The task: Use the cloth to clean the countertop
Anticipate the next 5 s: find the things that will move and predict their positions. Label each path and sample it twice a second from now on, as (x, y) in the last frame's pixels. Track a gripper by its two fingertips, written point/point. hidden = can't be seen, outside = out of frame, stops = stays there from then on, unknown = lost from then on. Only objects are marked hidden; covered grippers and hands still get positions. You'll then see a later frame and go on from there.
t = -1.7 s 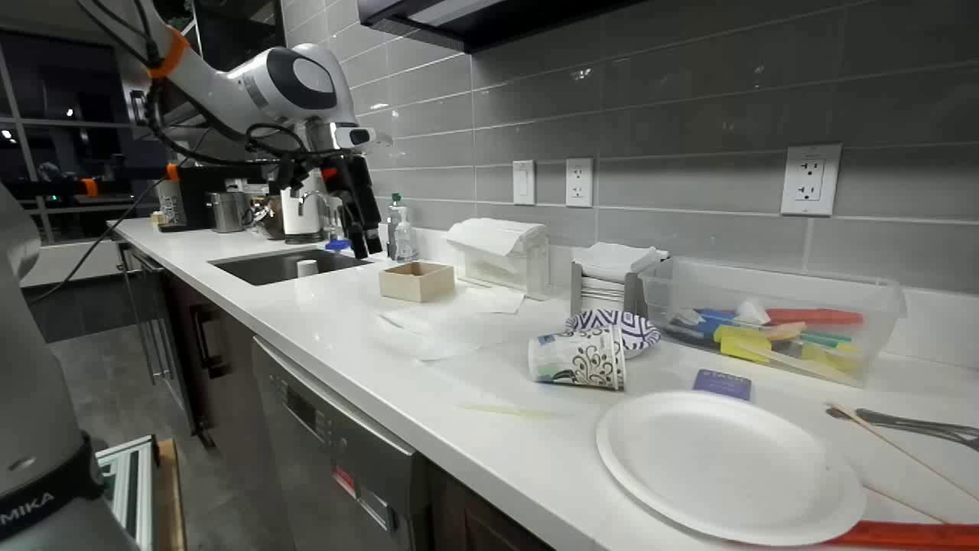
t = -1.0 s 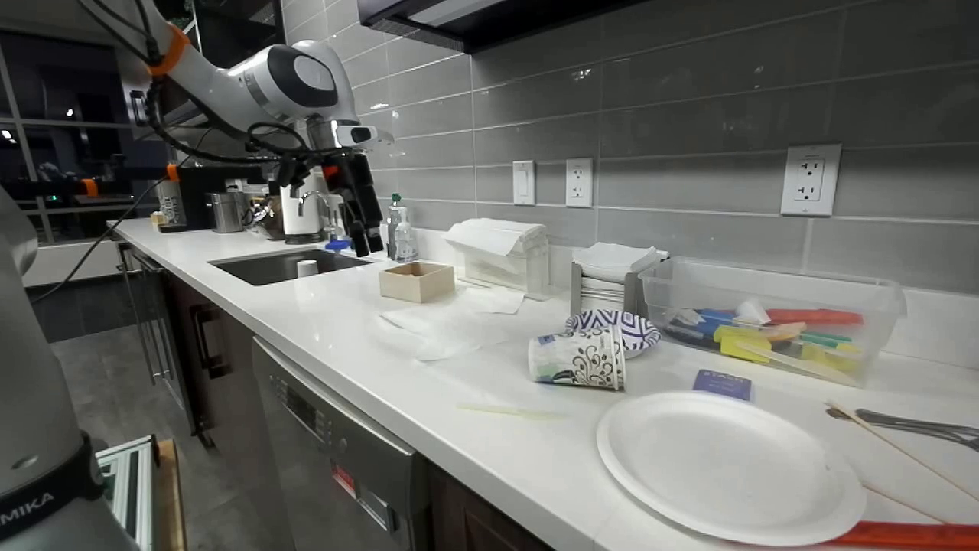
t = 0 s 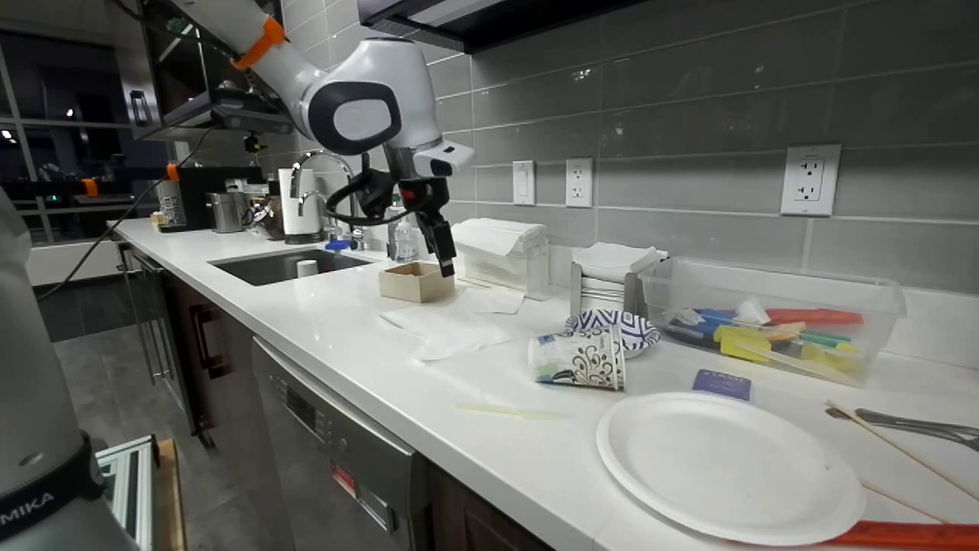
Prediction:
white paper towel: (445, 331) (445, 331) (445, 331) (442, 331) (434, 322) (426, 307) (423, 307) (433, 321) (445, 337) (462, 354) (485, 370)
gripper: (448, 273)/(434, 252) (447, 316)/(433, 293) (452, 342)/(436, 324) (453, 339)/(443, 331) (442, 329)/(442, 329) (419, 303)/(419, 303) (403, 288)/(404, 288) (417, 290)/(417, 290) (428, 317)/(428, 317) (452, 364)/(452, 364) (480, 374)/(480, 374)

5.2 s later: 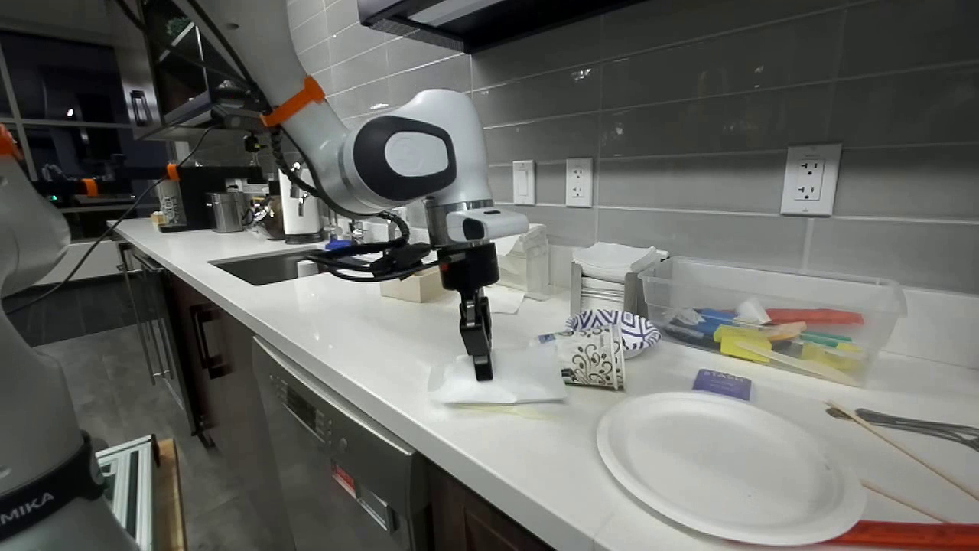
white paper towel: (494, 376) (496, 368) (483, 358) (477, 372) (483, 386) (478, 377) (480, 383) (482, 392) (478, 369) (480, 325) (482, 286)
gripper: (485, 377)/(485, 377) (498, 382)/(498, 382) (478, 362)/(478, 361) (462, 373)/(462, 373) (487, 398)/(487, 397) (486, 379)/(486, 379) (469, 387)/(468, 387) (482, 400)/(481, 399) (456, 383)/(456, 382) (445, 346)/(445, 345) (477, 270)/(477, 270)

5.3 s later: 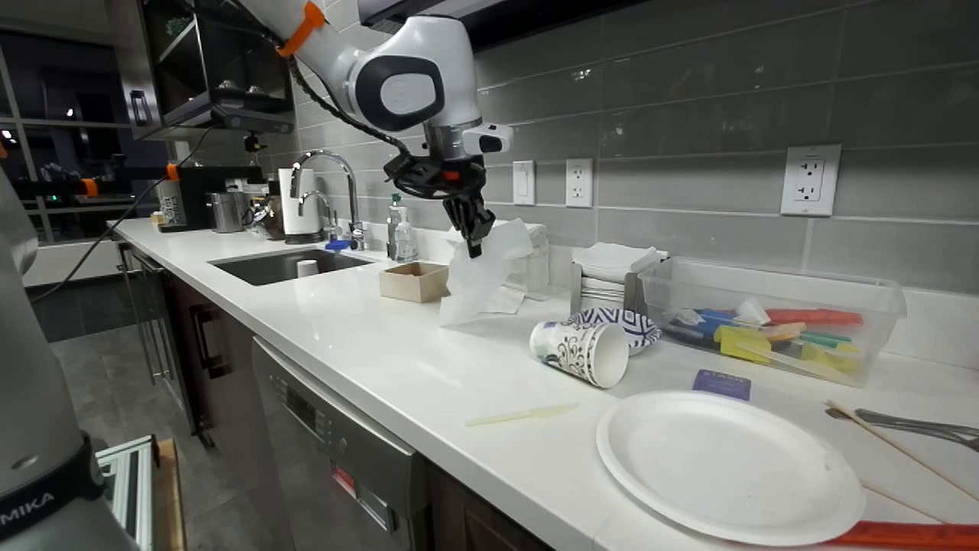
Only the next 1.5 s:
white paper towel: (483, 274) (482, 290) (483, 321) (478, 328)
gripper: (475, 256)/(475, 255) (472, 283)/(471, 282) (480, 313)/(470, 306) (471, 287)/(448, 281)

